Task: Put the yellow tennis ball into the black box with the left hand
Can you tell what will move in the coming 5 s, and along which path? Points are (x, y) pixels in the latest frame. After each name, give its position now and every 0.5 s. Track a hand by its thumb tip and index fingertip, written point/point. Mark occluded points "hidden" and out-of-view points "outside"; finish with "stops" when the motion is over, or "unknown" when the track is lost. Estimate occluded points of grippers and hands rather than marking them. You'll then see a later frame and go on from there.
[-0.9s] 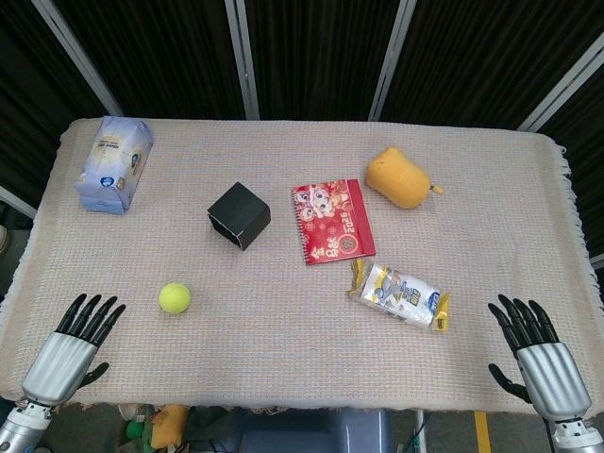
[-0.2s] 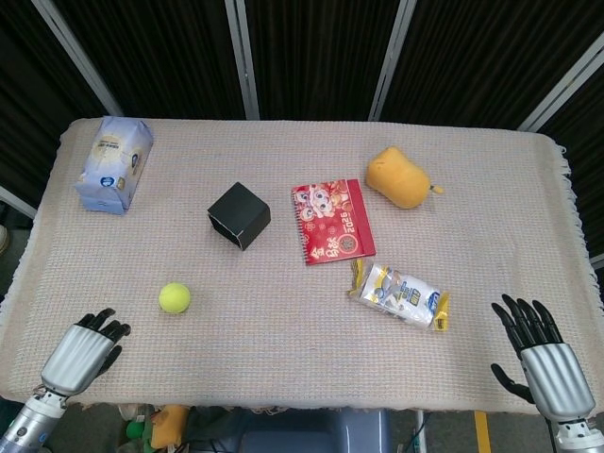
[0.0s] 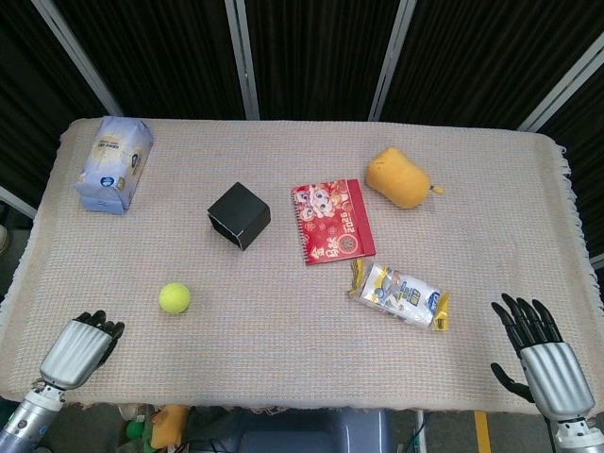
yellow tennis ball: (175, 298) (175, 298) (175, 298) (175, 296) (177, 287) (179, 282) (180, 280) (189, 268) (198, 254) (210, 245) (220, 236)
left robot hand: (116, 341)/(122, 328) (127, 337)/(135, 325) (144, 338)/(153, 321) (157, 336)/(168, 318) (164, 329)/(175, 311) (169, 321)/(179, 305) (166, 313)/(176, 298) (174, 306)/(184, 290) (181, 291)/(193, 273) (192, 286)/(207, 265) (198, 278)/(213, 254)
right robot hand: (493, 365)/(493, 304) (494, 365)/(494, 304) (495, 365)/(495, 304) (497, 365)/(498, 303) (497, 365)/(499, 303) (501, 365)/(503, 302) (501, 364)/(504, 302) (503, 363)/(506, 302) (503, 363)/(507, 301) (506, 363)/(511, 301) (508, 363)/(513, 301)

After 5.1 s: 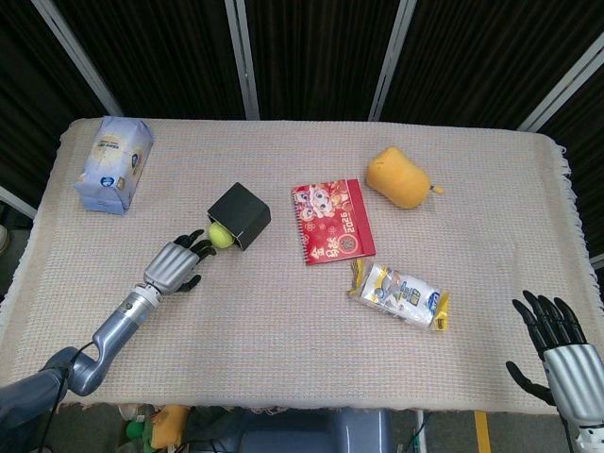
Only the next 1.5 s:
left robot hand: (199, 277)/(214, 252) (203, 274)/(222, 239) (193, 307)/(220, 258) (113, 356)/(126, 293)
right robot hand: (509, 363)/(513, 301) (512, 365)/(519, 302) (510, 364)/(516, 302) (497, 366)/(498, 304)

